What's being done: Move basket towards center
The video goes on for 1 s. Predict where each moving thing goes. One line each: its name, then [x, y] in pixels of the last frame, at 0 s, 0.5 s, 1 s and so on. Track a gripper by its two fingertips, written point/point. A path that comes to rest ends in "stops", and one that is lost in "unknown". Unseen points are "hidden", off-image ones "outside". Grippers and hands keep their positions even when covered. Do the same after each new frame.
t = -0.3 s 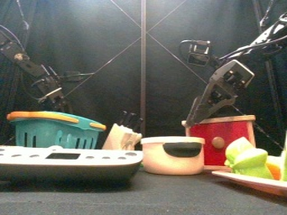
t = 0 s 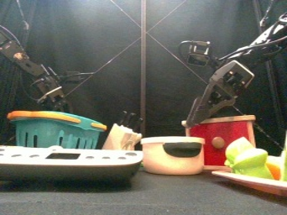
left gripper: [65, 123]/[72, 120] [61, 114]/[68, 110] [62, 104]/[69, 99]

